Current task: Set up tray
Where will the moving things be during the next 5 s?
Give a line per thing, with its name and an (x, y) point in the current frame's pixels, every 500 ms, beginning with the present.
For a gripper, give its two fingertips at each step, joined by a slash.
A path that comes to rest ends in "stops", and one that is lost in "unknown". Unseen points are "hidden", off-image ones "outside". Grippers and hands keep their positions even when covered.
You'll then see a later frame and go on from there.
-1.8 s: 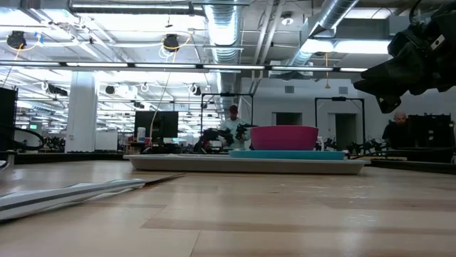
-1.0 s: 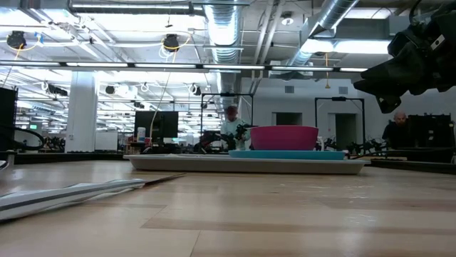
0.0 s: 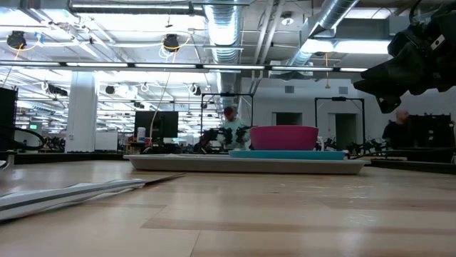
metal fork: hidden hidden hidden (128, 89) (142, 108) (156, 128) (163, 146) (167, 153) stops
robot's left gripper: outside outside (28, 61)/(28, 61) (131, 95)/(131, 95) (159, 123)/(159, 123) (167, 140)/(167, 140) (163, 151)/(163, 151) (173, 149)/(170, 149) (174, 146)/(169, 146) (180, 106)/(181, 104) (157, 85)/(162, 84)

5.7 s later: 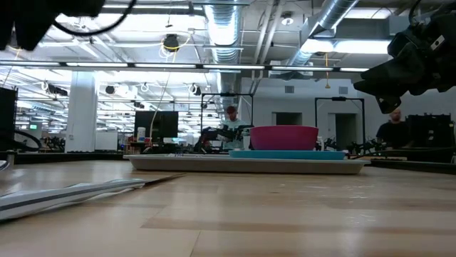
teal-handled spoon: (2, 165) (2, 165) (2, 165) (2, 165) (5, 164) (21, 158) (128, 116) (185, 126) (187, 130) (184, 142) (183, 152)
robot's left gripper: outside/(19, 50) outside outside outside outside outside (132, 118)/(136, 118) (184, 126)/(187, 125) (188, 128)/(191, 127) (187, 140)/(190, 140) (185, 155)/(188, 155)

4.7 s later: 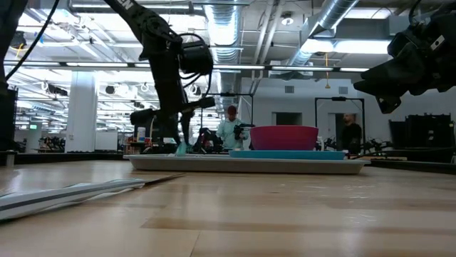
white-handled knife: (78, 193) (78, 193) (78, 193) (78, 193) (78, 193) (78, 193) (78, 193) (78, 193) (76, 192) (113, 160) (168, 112)
robot's left gripper: (184, 145)/(186, 145) (184, 160)/(186, 160) (177, 161)/(188, 160) (187, 128)/(196, 128) (199, 77)/(210, 74) (140, 28)/(160, 20) (107, 125)/(136, 123) (97, 174)/(125, 178) (79, 213)/(107, 217) (116, 189)/(118, 189) (174, 84)/(176, 84)

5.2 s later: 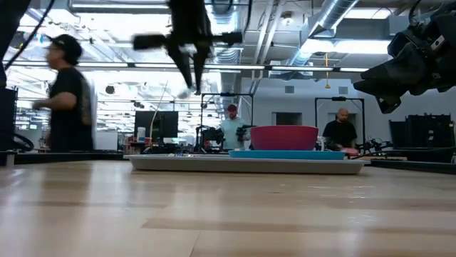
white-handled knife: (190, 91) (202, 110) (201, 143) (196, 142) (195, 155) hidden hidden hidden hidden hidden hidden
robot's left gripper: (192, 89)/(194, 89) (205, 109)/(206, 109) (204, 141)/(205, 141) (198, 142)/(199, 142) (195, 161)/(197, 161) (188, 163)/(199, 163) (194, 129)/(208, 128) (232, 8)/outside outside outside outside

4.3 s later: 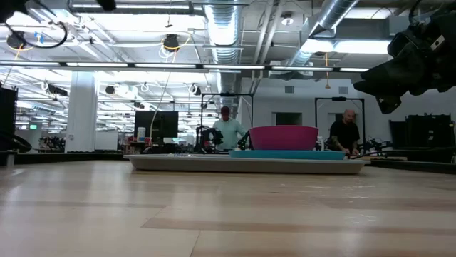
robot's left gripper: outside outside outside (116, 35)/(104, 18) (115, 61)/(104, 47) stops

